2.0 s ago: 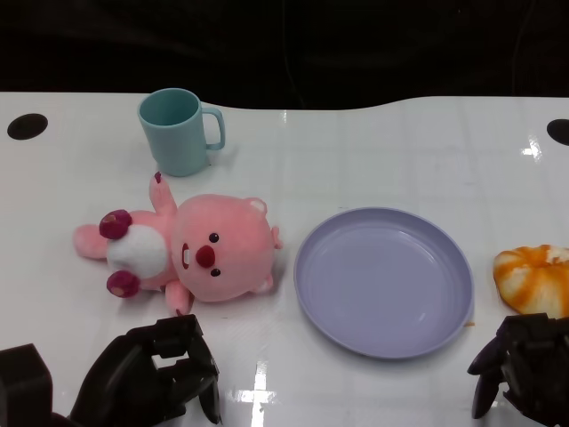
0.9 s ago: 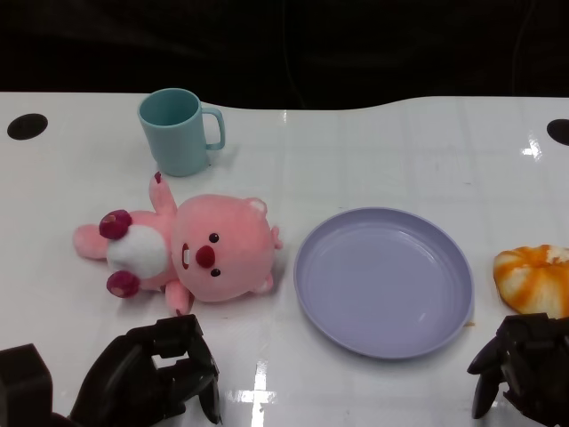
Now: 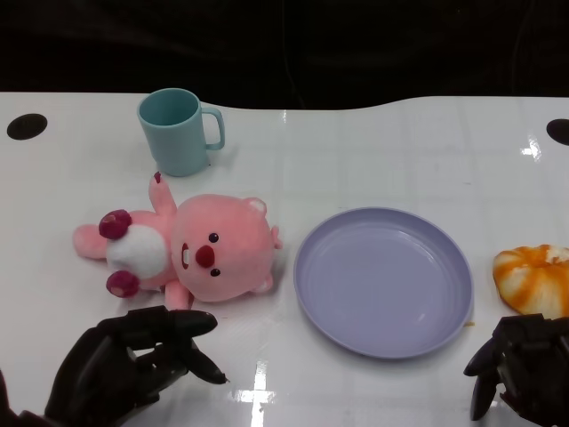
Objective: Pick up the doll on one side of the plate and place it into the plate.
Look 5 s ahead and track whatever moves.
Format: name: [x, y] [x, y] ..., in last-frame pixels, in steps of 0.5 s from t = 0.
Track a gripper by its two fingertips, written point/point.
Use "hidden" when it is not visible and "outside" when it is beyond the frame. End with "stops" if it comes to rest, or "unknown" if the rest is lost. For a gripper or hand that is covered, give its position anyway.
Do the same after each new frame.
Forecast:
left gripper: [188, 363]/[217, 323] [175, 367]/[212, 285] [177, 349]/[193, 234] [173, 330]/[175, 189] [155, 310]/[168, 179] [151, 294]/[169, 181] [150, 285]/[169, 187] [148, 279]/[169, 198] [147, 273]/[169, 209] [144, 269]/[166, 212] [141, 266]/[160, 209]
right gripper: [501, 380]/[465, 373] [496, 381]/[460, 373] [495, 381]/[458, 373] [494, 381]/[457, 373] [494, 381]/[457, 373] [495, 384]/[457, 376] [495, 386]/[458, 378] stops

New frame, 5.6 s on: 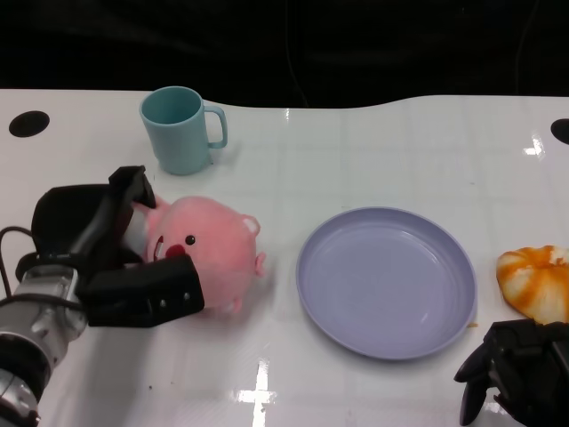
pink plush doll: [172, 246] [217, 213] [261, 179] [314, 173] [368, 178] [391, 204] [398, 233] [403, 245] stops
left gripper: [137, 263]/[154, 206] [174, 228]/[196, 172] [211, 192]/[238, 137] [262, 184]/[288, 130] [314, 189]/[340, 137] [337, 214]/[364, 164] [341, 231]/[376, 178] [339, 227]/[380, 164] [332, 209]/[378, 133] [297, 247]/[335, 181] [259, 283]/[291, 240]
right gripper: [493, 387]/[454, 379] [490, 387]/[452, 379] [488, 386]/[449, 378] [485, 387]/[446, 380] [482, 390]/[444, 383] [477, 392]/[438, 385] [478, 394]/[440, 386] [480, 394]/[441, 387] [482, 394]/[444, 387] stops

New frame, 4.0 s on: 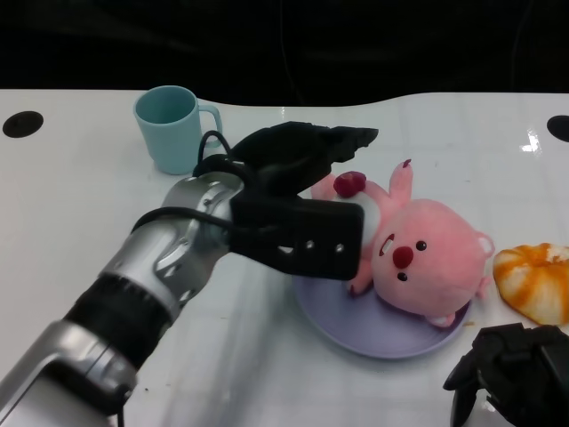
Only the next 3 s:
left gripper: [332, 209]/[378, 133] [297, 247]/[335, 181] [259, 283]/[291, 240] [216, 316]/[244, 326] [200, 363]/[219, 364] [197, 372]/[220, 374] [194, 374]/[213, 374]
right gripper: [482, 394]/[444, 387] [484, 395]/[446, 387] [485, 395]/[447, 388] [485, 395]/[447, 388] [485, 396]/[446, 389] [490, 396]/[452, 389] [495, 399]/[457, 391]

